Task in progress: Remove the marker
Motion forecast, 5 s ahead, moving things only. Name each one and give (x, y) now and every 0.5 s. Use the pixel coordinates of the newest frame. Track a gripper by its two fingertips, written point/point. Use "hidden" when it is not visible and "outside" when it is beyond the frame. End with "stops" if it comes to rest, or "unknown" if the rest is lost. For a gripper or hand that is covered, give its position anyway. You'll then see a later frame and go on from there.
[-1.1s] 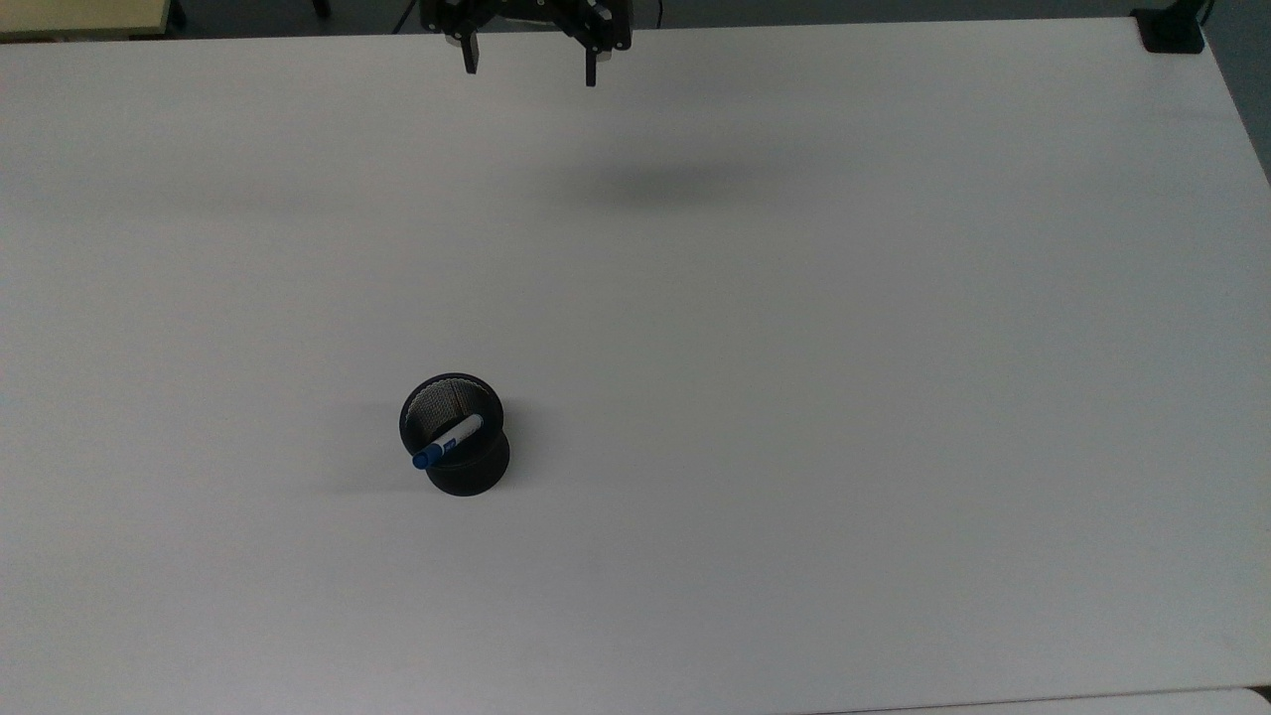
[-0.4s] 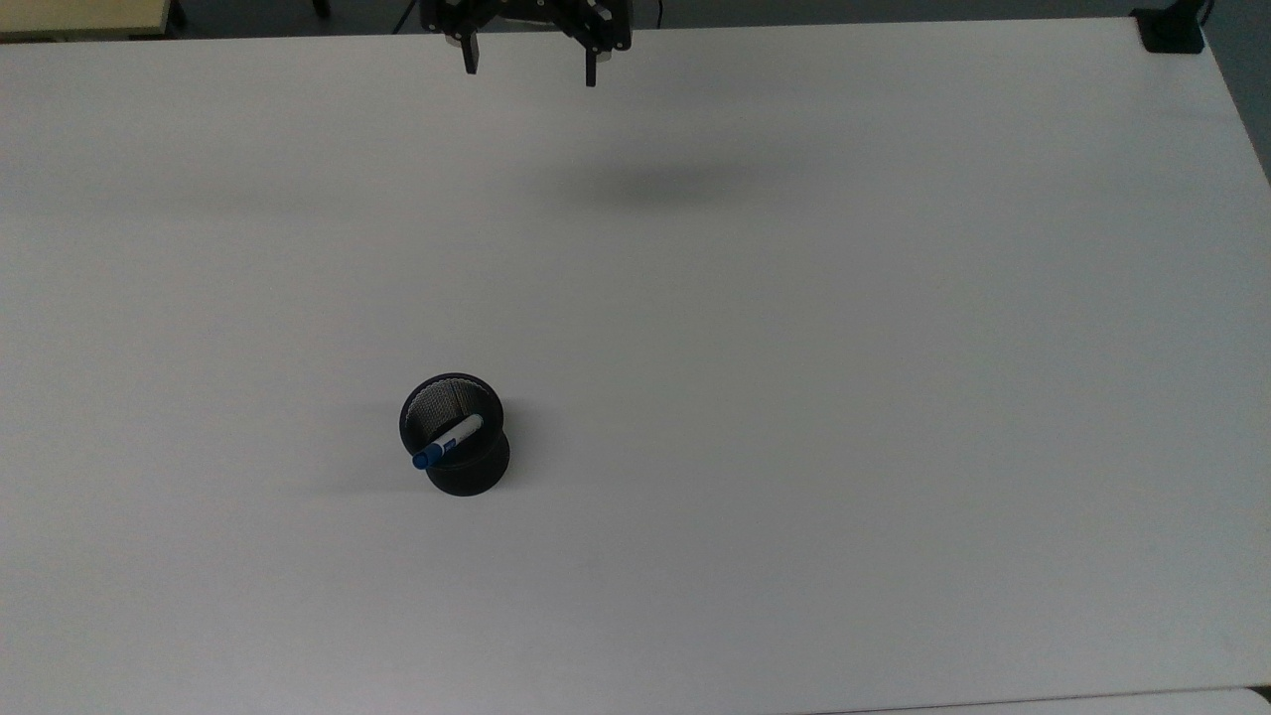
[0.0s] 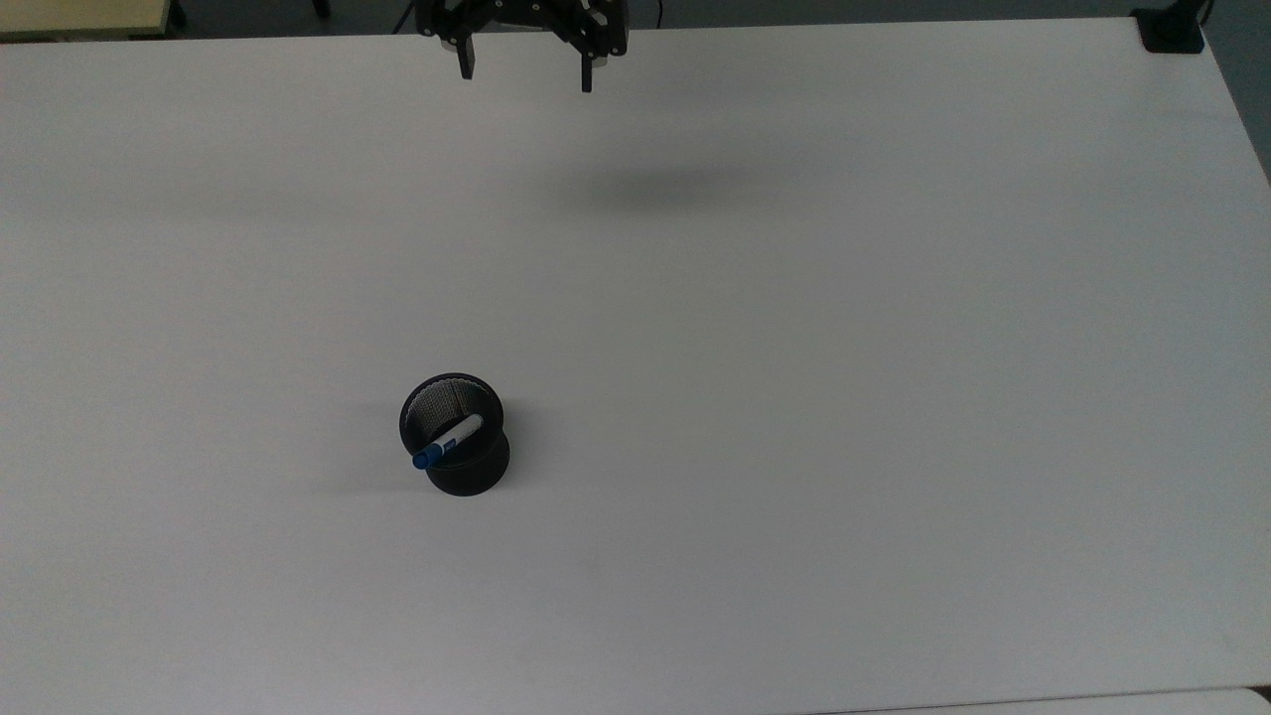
white marker with blue cap: (449, 441) (449, 441) (449, 441) (449, 441) (449, 441) (449, 441) (442, 439) (426, 441) (429, 400) (514, 369) (609, 366)
gripper: (473, 73)/(582, 85) (439, 147)/(548, 162) (400, 277)/(507, 293) (377, 384)/(473, 401) (382, 434)/(461, 454) (393, 450)/(441, 464) (409, 458)/(426, 464) (394, 458)/(413, 463) (368, 401)/(390, 407) (492, 377)/(512, 382) (606, 391)/(624, 393)

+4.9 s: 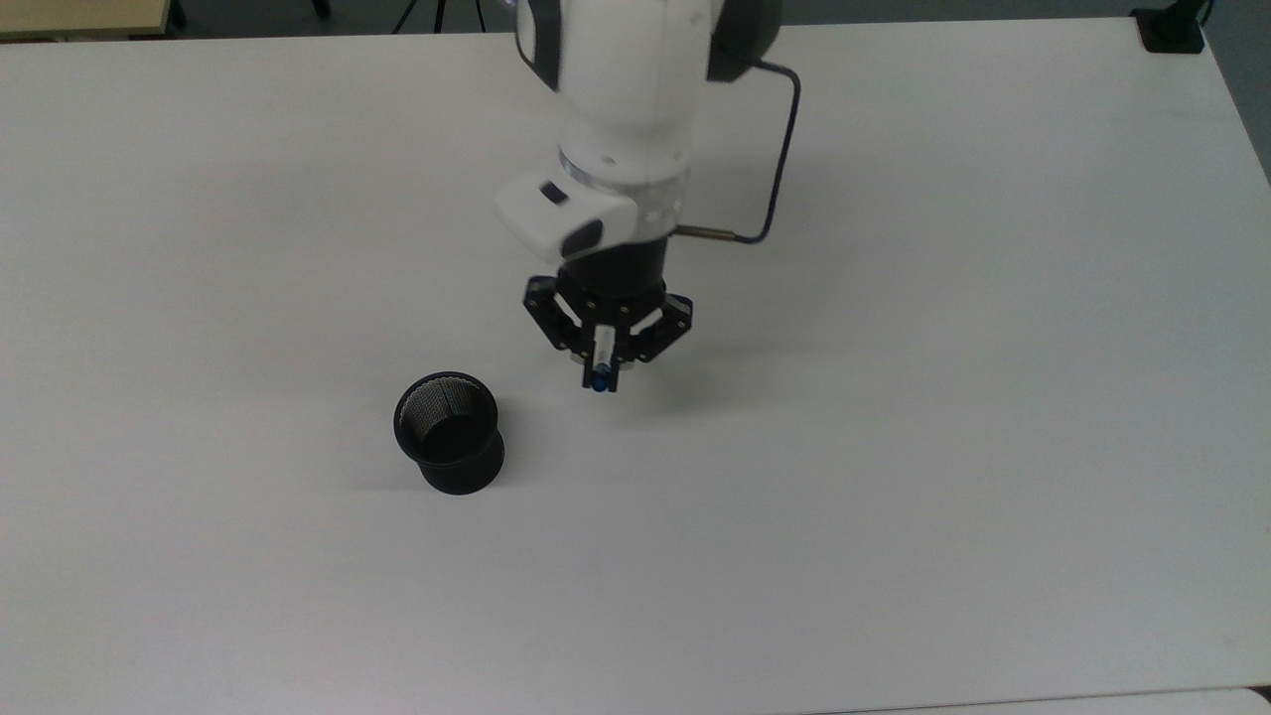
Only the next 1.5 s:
white marker with blue cap: (604, 357) (625, 391) stops
gripper: (592, 383)/(611, 386) (601, 401)/(644, 407) (569, 356)/(665, 372) (550, 195)/(653, 210)

